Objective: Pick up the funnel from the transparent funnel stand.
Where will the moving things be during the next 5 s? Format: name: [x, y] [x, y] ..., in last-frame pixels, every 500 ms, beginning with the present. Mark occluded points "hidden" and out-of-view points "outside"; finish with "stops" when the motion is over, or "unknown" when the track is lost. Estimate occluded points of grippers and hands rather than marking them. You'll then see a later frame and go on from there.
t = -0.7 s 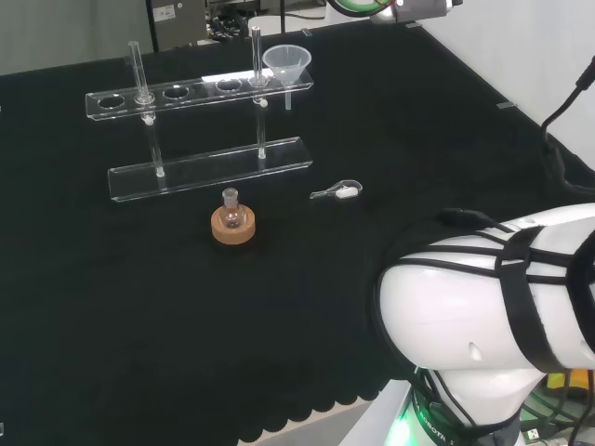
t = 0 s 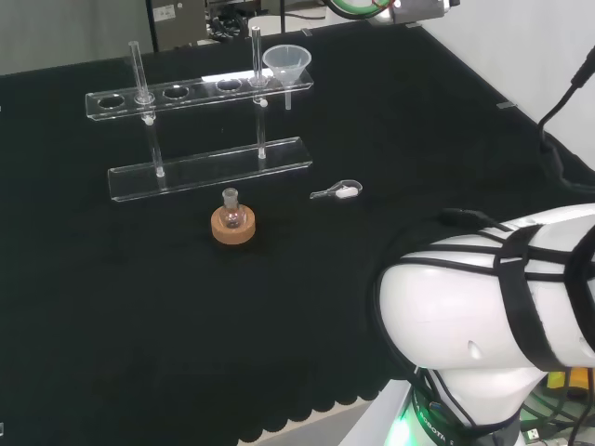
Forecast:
robot's hand: outside outside outside outside outside [304, 12] [294, 32] [285, 44] [280, 47] [281, 52] [285, 54]

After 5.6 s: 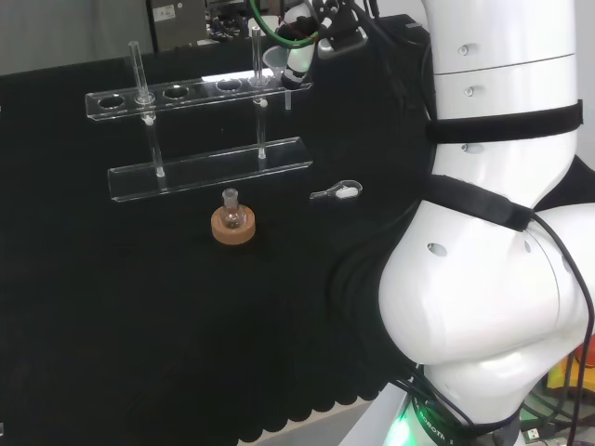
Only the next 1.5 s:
translucent plastic funnel: [287, 67] [286, 57] [285, 48] [284, 42]
robot's hand: [296, 58] [297, 60] [292, 53] [293, 28]

